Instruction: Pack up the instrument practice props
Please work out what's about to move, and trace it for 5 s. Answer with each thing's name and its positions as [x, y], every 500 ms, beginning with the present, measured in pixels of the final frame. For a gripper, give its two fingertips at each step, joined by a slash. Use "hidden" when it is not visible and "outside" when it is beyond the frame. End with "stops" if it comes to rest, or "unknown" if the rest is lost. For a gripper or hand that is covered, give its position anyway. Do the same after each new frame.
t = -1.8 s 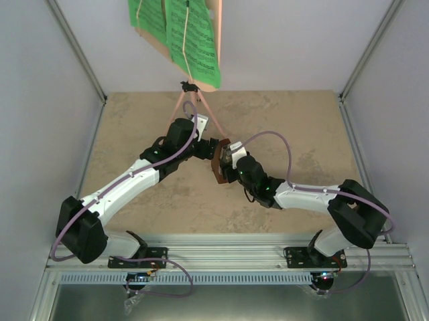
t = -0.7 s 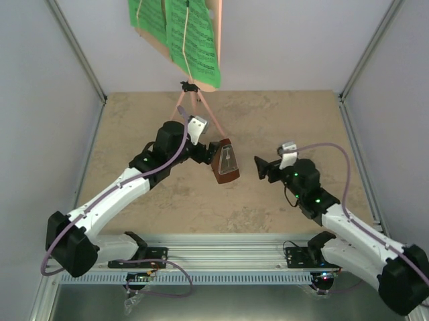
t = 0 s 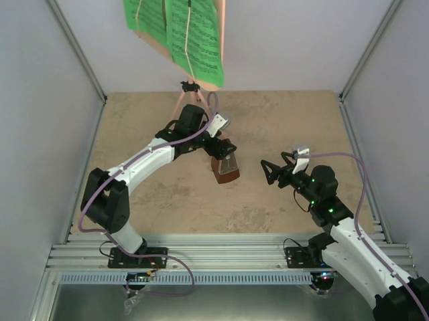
brown wooden metronome: [225, 162] [225, 163] [224, 164] [223, 165] [223, 169] [223, 174] [223, 175] [223, 175] [223, 174] [223, 173] [225, 167]
robot's left gripper: [221, 133]/[235, 148] [223, 138]/[235, 152] [224, 142]/[231, 151] [222, 141]/[230, 149] [217, 147]/[229, 153] [214, 156]/[234, 159] [214, 144]/[237, 151] [193, 136]/[214, 145] [187, 135]/[210, 145] stops
robot's right gripper: [262, 162]/[282, 154] [262, 162]/[281, 154] [262, 163]/[282, 154] [263, 164]/[283, 155] [266, 164]/[286, 156] [266, 168]/[285, 162] [265, 171]/[285, 164] [241, 192]/[257, 186] [228, 192]/[245, 186] [227, 189]/[245, 184] [239, 181]/[258, 175]

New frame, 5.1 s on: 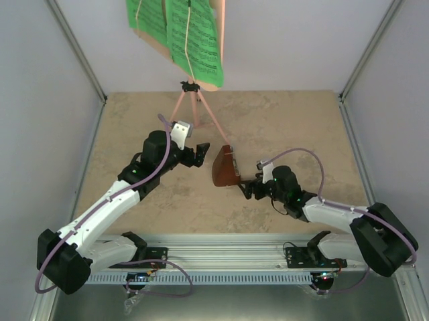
robot's left gripper: [186, 135]/[209, 145] [218, 136]/[237, 147] [222, 143]/[241, 152] [225, 147]/[239, 154] [225, 146]/[239, 154] [226, 146]/[239, 154] [225, 145]/[239, 152] [217, 142]/[237, 154] [168, 113]/[194, 117] [158, 113]/[185, 117] [155, 114]/[183, 116]
robot's right gripper: [238, 183]/[256, 175] [235, 186]/[253, 176] [237, 190]/[255, 180] [231, 191]/[250, 178] [226, 191]/[245, 179] [223, 185]/[241, 174] [226, 184]/[241, 174] [236, 182]/[255, 173] [244, 165]/[254, 162] [224, 193]/[232, 186] [219, 167]/[231, 144]

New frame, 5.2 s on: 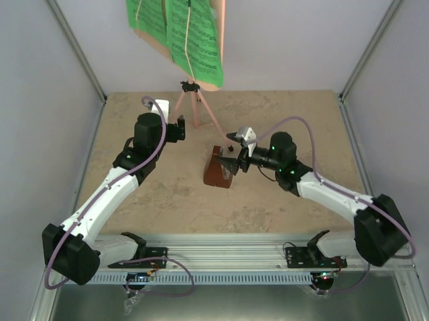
brown wooden metronome: [218, 168] [218, 168] [227, 171] [252, 161] [266, 141] [272, 123] stops
robot's left gripper: [154, 114]/[182, 117] [156, 115]/[183, 118] [156, 115]/[184, 119] [157, 115]/[184, 119] [157, 118]/[183, 121] [165, 123]/[190, 127] [167, 122]/[192, 127] [163, 125]/[187, 128] [158, 126]/[179, 128] [165, 110]/[180, 113] [175, 106]/[184, 108]
robot's right gripper: [216, 159]/[227, 136] [211, 161]/[215, 143] [218, 163]/[222, 152] [247, 148]/[260, 142] [266, 123]/[280, 124] [273, 105]/[286, 109] [267, 116]/[289, 122] [266, 115]/[291, 114] [267, 141]/[290, 131] [266, 143]/[288, 132] [263, 144]/[284, 133]

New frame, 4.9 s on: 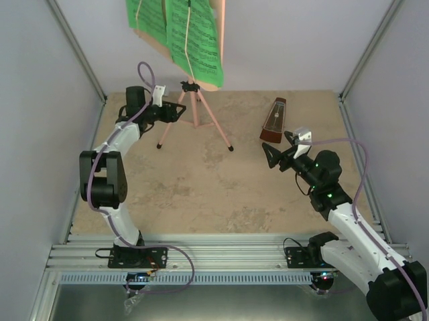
pink tripod music stand: [188, 70] [188, 70] [195, 70] [196, 77] [192, 87] [213, 86] [227, 86] stops
green music sheet with title: [147, 19] [147, 19] [151, 23] [144, 37] [127, 55] [156, 56] [176, 52] stops
green music sheet with dense notes: [195, 39] [195, 39] [216, 35] [230, 42] [226, 45] [259, 49] [284, 53] stops
robot's left gripper: [174, 105]/[185, 107] [178, 107]/[184, 109] [191, 113]/[193, 115] [199, 134]/[202, 135] [216, 148]/[219, 148] [226, 153]/[230, 153] [222, 160]/[225, 161] [214, 163]/[232, 168] [180, 146]/[200, 147] [148, 136]/[171, 135] [139, 135]/[163, 133]
robot's right gripper: [263, 144]/[285, 133] [262, 145]/[284, 133] [264, 145]/[285, 133] [266, 148]/[288, 139] [268, 150]/[288, 143] [265, 152]/[283, 146] [265, 153]/[283, 148] [263, 156]/[281, 151] [259, 158]/[273, 151] [242, 150]/[250, 138] [231, 136]/[239, 126]

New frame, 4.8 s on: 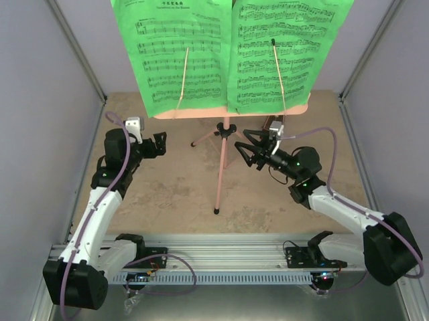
pink tripod music stand: [227, 88] [227, 88] [227, 87] [236, 84] [246, 82] stops
green music sheet with title: [175, 55] [175, 55] [174, 53] [189, 49] [204, 47] [208, 47] stops
green music sheet with dense notes: [284, 55] [284, 55] [283, 53] [295, 52] [307, 51] [311, 51] stops
robot's left gripper: [141, 135]/[165, 134] [138, 135]/[162, 134] [136, 136]/[161, 134] [129, 137]/[153, 132] [140, 115]/[158, 118] [158, 91]/[169, 92] [166, 84]/[177, 86] [175, 86]/[183, 87] [176, 86]/[184, 88] [179, 86]/[184, 88] [184, 85]/[184, 85]
robot's right gripper: [236, 143]/[244, 132] [230, 130]/[238, 120] [222, 124]/[229, 114] [226, 119]/[229, 115] [241, 114]/[245, 110] [240, 129]/[257, 112] [242, 136]/[259, 119] [246, 147]/[263, 131] [246, 152]/[262, 138] [247, 153]/[262, 140] [239, 165]/[249, 144]

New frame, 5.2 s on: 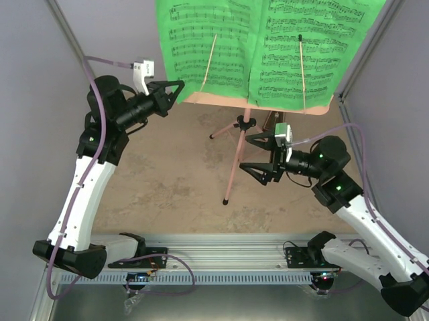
green music sheet with title: [210, 47] [205, 48] [202, 49] [202, 48] [194, 47] [135, 56] [115, 91] [145, 127] [165, 138] [174, 144] [174, 144]
robot's left gripper: [182, 83]/[182, 83] [182, 83]/[182, 83] [185, 84]/[185, 84] [186, 85]/[186, 85] [181, 80]/[181, 80] [136, 76]/[136, 76] [141, 120]/[141, 120] [155, 147]/[155, 147] [172, 160]/[172, 160] [148, 160]/[167, 151] [136, 132]/[158, 129]
robot's right gripper: [241, 165]/[246, 139] [225, 119]/[233, 98] [207, 81]/[221, 72] [198, 68]/[209, 62] [198, 57]/[198, 57] [201, 58]/[202, 58] [204, 62]/[211, 57] [210, 78]/[230, 60] [232, 108]/[249, 81] [262, 157]/[276, 132] [243, 180]/[261, 171]

